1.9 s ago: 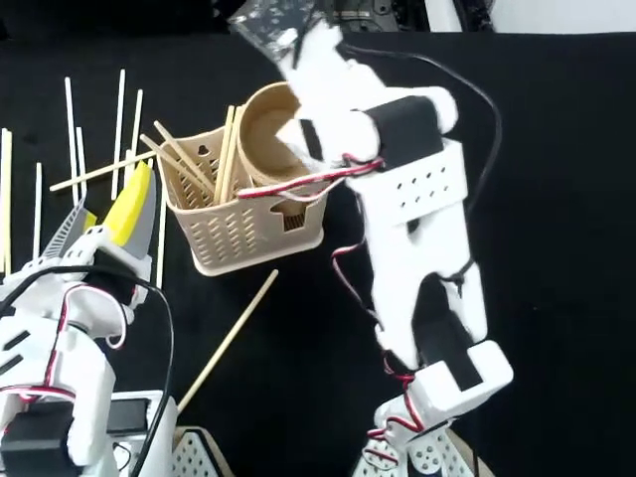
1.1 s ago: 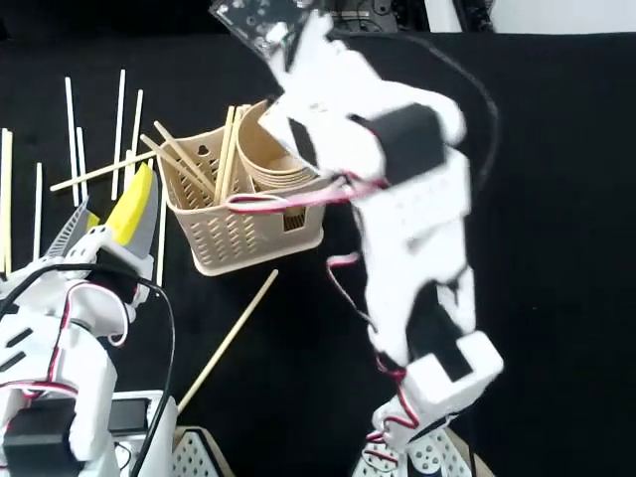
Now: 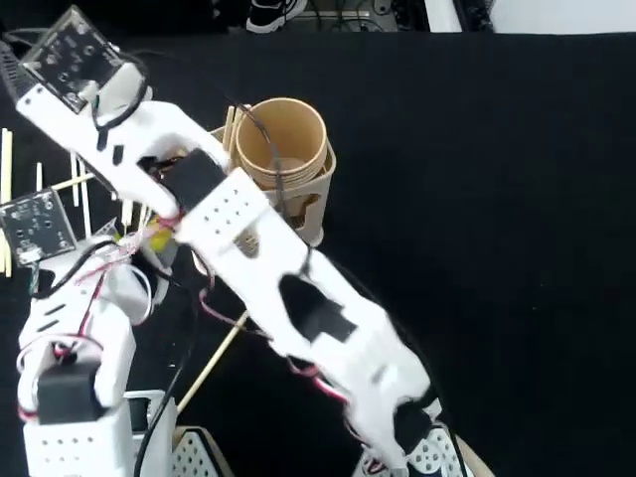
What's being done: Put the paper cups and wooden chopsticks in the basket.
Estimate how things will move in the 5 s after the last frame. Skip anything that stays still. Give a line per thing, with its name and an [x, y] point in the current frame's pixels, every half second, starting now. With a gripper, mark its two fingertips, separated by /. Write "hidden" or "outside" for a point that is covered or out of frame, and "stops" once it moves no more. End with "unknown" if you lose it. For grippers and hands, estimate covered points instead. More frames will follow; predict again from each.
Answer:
left gripper: [116, 219]/[161, 212] [107, 224]/[145, 215] [101, 228]/[134, 217] [101, 228]/[134, 217] [100, 228]/[132, 217] [105, 211]/[151, 193] [98, 191]/[147, 180] [90, 172]/[144, 168] [50, 184]/[99, 176] [2, 210]/[37, 195] [10, 195]/[22, 191]
right gripper: [0, 35]/[2, 29] [25, 32]/[30, 27] [41, 25]/[48, 19] [2, 0]/[12, 0] [123, 84]/[119, 56] [548, 102]/[572, 96] [498, 176]/[518, 171] [448, 251]/[464, 246] [426, 283]/[440, 280] [423, 287]/[437, 284] [422, 288]/[436, 285]

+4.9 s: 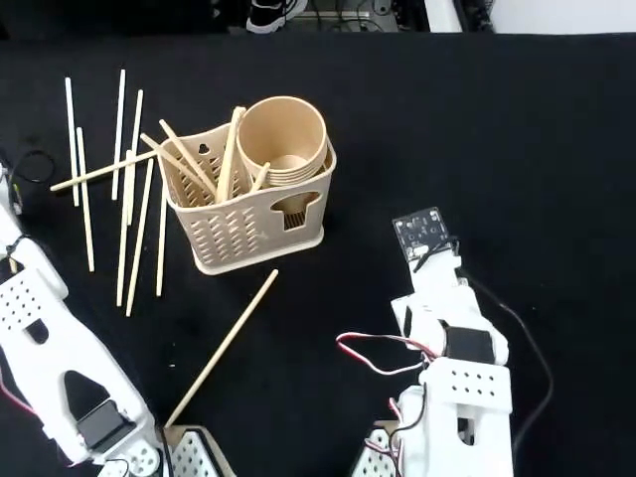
wooden chopstick: [7, 201] [19, 146] [30, 92] [42, 38] [163, 84] [213, 155] stops
wooden chopstick: [10, 204] [22, 146] [34, 88] [46, 30] [177, 78] [226, 204] [222, 209] stops
wooden chopstick: [18, 221] [72, 222] [125, 223] [179, 224] hidden hidden [178, 221] [178, 221] [178, 221] [182, 219] [191, 214]
wooden chopstick: [134, 157] [134, 157] [134, 157] [134, 157] [134, 157] [134, 157] [134, 157] [133, 157] [131, 157] [127, 157] [118, 157]
wooden chopstick: [121, 165] [121, 165] [121, 165] [121, 165] [121, 165] [121, 165] [121, 165] [122, 164] [123, 163] [126, 160] [133, 151]
left gripper: [8, 206]/[20, 202] [21, 153]/[32, 148] [33, 100]/[44, 94] [46, 48]/[56, 41] [167, 108]/[179, 108] [169, 135]/[227, 129] [115, 151]/[174, 137] [101, 166]/[159, 156] [88, 180]/[143, 175] [87, 188]/[133, 186] [106, 185]/[129, 183]

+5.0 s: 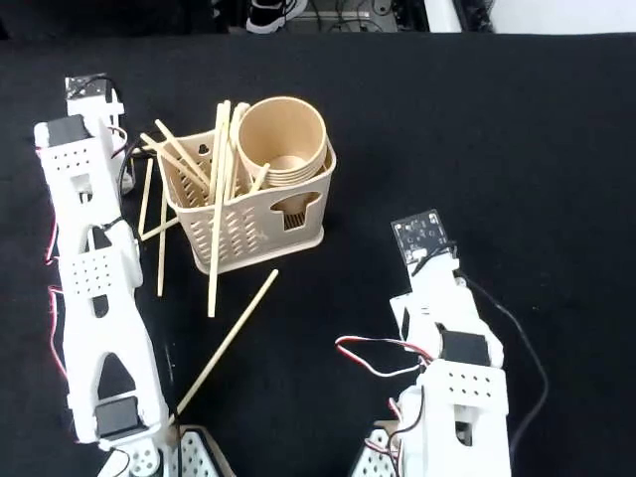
wooden chopstick: [219, 209] [219, 211] [220, 220] [244, 235] [300, 291] stops
wooden chopstick: [191, 214] [181, 219] [178, 221] [178, 220] [182, 218] [190, 214] [199, 213] [202, 213] [202, 213] hidden hidden
wooden chopstick: hidden hidden [114, 236] [114, 236] [117, 238] [124, 253] [111, 273] [73, 228] [49, 157] [143, 161] [237, 165]
wooden chopstick: [118, 157] [120, 163] [121, 167] [121, 167] [121, 168] [119, 172] [114, 180] stops
wooden chopstick: [110, 138] hidden hidden hidden hidden hidden [96, 141] stops
wooden chopstick: [139, 237] [139, 237] [139, 237] [138, 238] [135, 239] [134, 246] [133, 259] [133, 264] [133, 264] hidden hidden
wooden chopstick: [133, 151] [133, 152] [130, 154] [131, 154] [135, 150] [144, 136] [141, 116] [139, 108] stops
left gripper: [106, 185]/[129, 183] [110, 186]/[123, 185] [93, 186]/[107, 185] [91, 181]/[142, 179] [99, 188]/[146, 186] [110, 187]/[126, 185] [96, 196]/[111, 194] [52, 166]/[60, 163] [17, 124]/[22, 122] [105, 136]/[131, 138] [192, 149]/[240, 155]

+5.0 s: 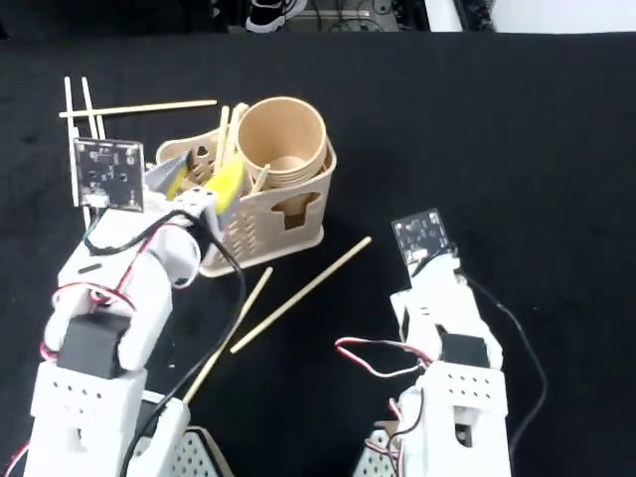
wooden chopstick: [301, 294] [301, 294] [301, 294] [301, 294] [301, 294] [302, 295] [305, 297] [330, 289] [333, 213] [255, 128] [221, 145]
left gripper: [192, 149]/[240, 155] [122, 219]/[166, 213] [87, 268]/[125, 257] [107, 278]/[137, 270] [122, 273]/[144, 265] [125, 266]/[140, 258] stops
right gripper: [421, 288]/[435, 285] [418, 289]/[433, 288] [402, 277]/[424, 281] [374, 248]/[404, 261] [359, 232]/[391, 251] [356, 230]/[383, 248] [356, 235]/[372, 247] [377, 214]/[388, 222] [368, 131]/[388, 134] [257, 59]/[283, 53] [201, 103]/[233, 79]

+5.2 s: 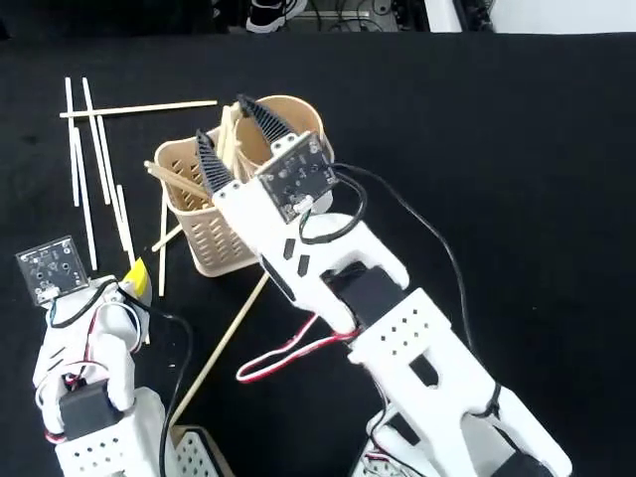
wooden chopstick: [112, 183] [112, 183] [112, 183] [112, 183] [112, 183] [112, 183] [95, 151] [97, 133] [105, 114] [136, 142] [221, 276]
left gripper: [126, 266]/[140, 257] [100, 261]/[117, 251] [80, 225]/[114, 217] [83, 180]/[131, 173] [93, 168]/[141, 162] [100, 173]/[129, 169] [95, 150]/[108, 148] [98, 122]/[111, 118] [102, 118]/[114, 115] [119, 135]/[136, 131] [87, 148]/[117, 137]
right gripper: [198, 130]/[238, 95] [284, 104]/[290, 84] [376, 194]/[387, 187] [410, 250]/[421, 248] [407, 260]/[419, 258] stops

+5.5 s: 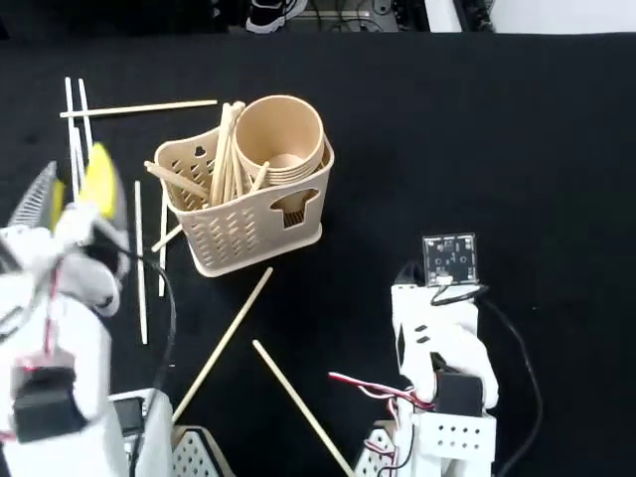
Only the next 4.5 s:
wooden chopstick: [305, 410] [305, 410] [305, 410] [305, 410] [305, 410] [312, 406] [268, 353] [209, 144] [218, 147] [218, 147]
left gripper: [55, 161]/[98, 142] [73, 220]/[114, 209] [90, 269]/[127, 265] [96, 282]/[132, 276] [96, 287]/[132, 278] stops
right gripper: [406, 262]/[418, 260] [371, 286]/[386, 274] [330, 312]/[348, 292] [264, 354]/[288, 329] [252, 363]/[275, 340] [256, 358]/[266, 347] [200, 305]/[214, 291] [183, 88]/[197, 73] [199, 91]/[212, 80] [195, 91]/[212, 76]

